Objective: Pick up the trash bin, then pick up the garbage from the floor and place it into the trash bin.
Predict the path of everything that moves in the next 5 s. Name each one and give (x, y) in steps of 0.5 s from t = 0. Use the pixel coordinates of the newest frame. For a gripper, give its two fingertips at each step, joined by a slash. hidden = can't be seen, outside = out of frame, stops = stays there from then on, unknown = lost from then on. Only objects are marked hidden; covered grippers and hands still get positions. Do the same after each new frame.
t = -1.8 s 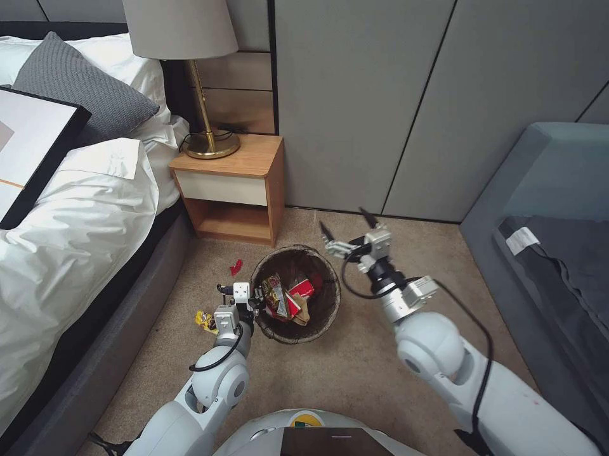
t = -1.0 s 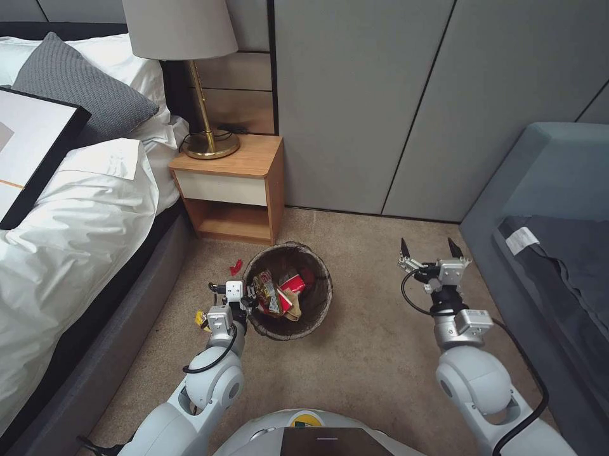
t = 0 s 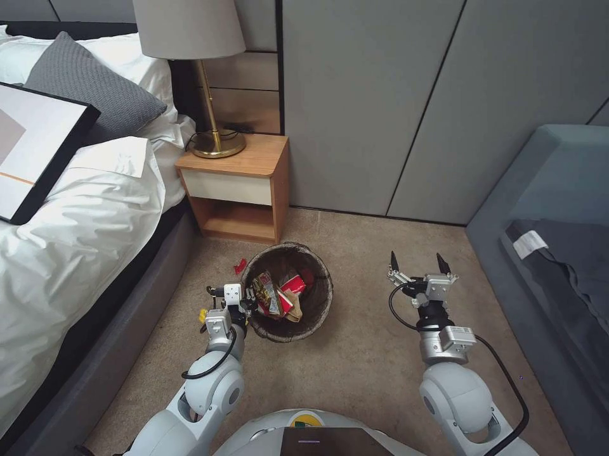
yellow snack wrapper: (214, 322) hidden hidden (315, 312) (340, 315) stops
small red wrapper: (240, 266) hidden hidden (343, 262) (373, 271) stops
robot's right gripper: (437, 254)/(394, 252) (438, 253)/(394, 250) (438, 254)/(394, 251) (437, 254)/(394, 251) (436, 254)/(393, 251) (435, 254)/(392, 251) (432, 248)/(391, 248) (419, 252)/(382, 256) (383, 269)/(357, 281) (362, 281)/(340, 296) (360, 295)/(339, 310)

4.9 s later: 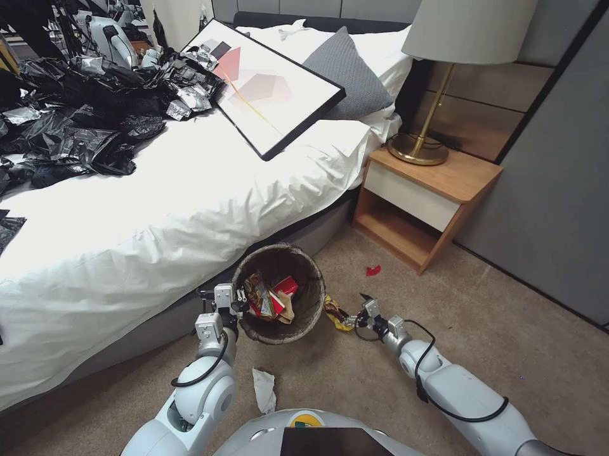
round brown trash bin: (280, 294) (280, 293) (280, 292) (280, 291) (279, 290) (281, 292) (286, 298) (289, 301) (292, 303) (295, 305) (297, 305)
yellow snack wrapper: (340, 315) (340, 315) (339, 316) (336, 316) (332, 310) (340, 286) (365, 235) (347, 237) (318, 251) (293, 270) (292, 295)
robot's left gripper: (242, 277)/(243, 277) (241, 277)/(242, 277) (242, 276)/(243, 276) (242, 274)/(243, 274) (242, 273)/(243, 273) (242, 274)/(243, 273) (250, 280)/(251, 280) (256, 287)/(257, 287) (257, 286)/(258, 286) stops
robot's right gripper: (359, 293)/(338, 307) (353, 299)/(332, 313) (342, 297)/(322, 312) (332, 304)/(322, 312) (322, 311)/(322, 311) (334, 290)/(334, 290) (369, 232)/(368, 232) (369, 180)/(369, 180) (319, 225)/(318, 225) (299, 272)/(299, 272) (294, 294)/(293, 295)

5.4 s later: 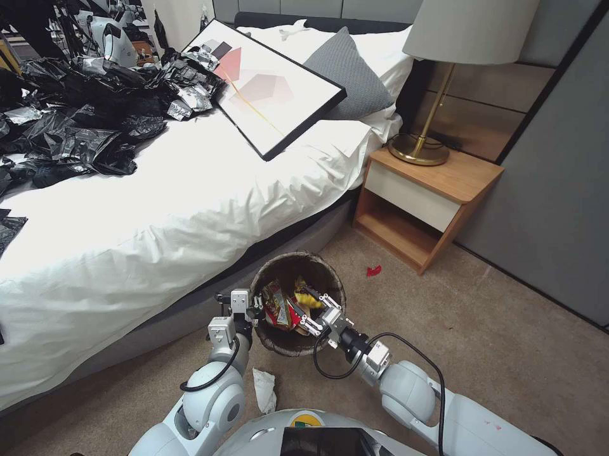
small red wrapper: (373, 271) (373, 271) (373, 271) (373, 271) (374, 273) (377, 285) (380, 295) stops
robot's right gripper: (303, 289)/(290, 303) (318, 268)/(288, 293) (406, 224)/(366, 229) (441, 254)/(398, 254) (441, 277)/(399, 276) (439, 277)/(397, 276) (439, 275)/(397, 274) (440, 273)/(397, 273) (427, 272)/(391, 271) (405, 284)/(375, 285) (406, 284)/(376, 285)

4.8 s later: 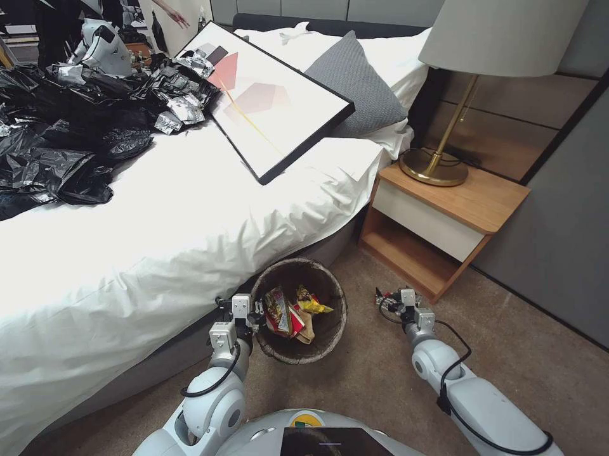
robot's right gripper: (406, 286)/(377, 287) (399, 284)/(371, 284) (389, 296)/(363, 295) (389, 300)/(363, 299) (392, 302)/(366, 300) (391, 300)/(365, 298) (394, 297)/(368, 294) (392, 298)/(370, 295) (386, 306)/(376, 305) (381, 307)/(381, 307) (380, 280)/(380, 280)

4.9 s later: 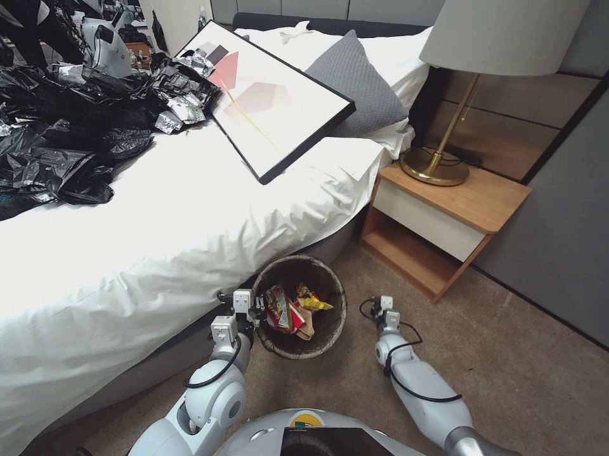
round brown trash bin: (300, 307) (304, 314) (304, 315) (305, 315) (305, 315) (305, 315) (305, 315) (305, 315) (303, 315) (302, 317) (304, 324)
yellow snack wrapper: (311, 300) (316, 308) (316, 308) (316, 309) (316, 308) (316, 308) (316, 308) (316, 308) (315, 307) (313, 308) (315, 315)
small red wrapper: hidden (388, 225) (359, 231) (337, 249) (324, 289) (311, 328) (306, 345) (305, 345) (301, 344) (299, 346) (300, 354)
robot's left gripper: (262, 285)/(263, 285) (265, 288)/(266, 288) (268, 293)/(269, 293) (269, 293)/(269, 293) (269, 294)/(270, 294) (269, 292)/(270, 292) (269, 292)/(270, 292) (269, 293)/(270, 293) (265, 291)/(266, 291) (263, 292)/(264, 292) (266, 301)/(266, 301)
robot's right gripper: (379, 293)/(379, 293) (384, 250)/(383, 250) (385, 199)/(385, 199) (329, 227)/(329, 227) (293, 284)/(293, 284) (297, 293)/(290, 299) (307, 287)/(283, 308) (331, 252)/(296, 273) (445, 214)/(398, 216) (457, 245)/(409, 243) (444, 258)/(398, 255)

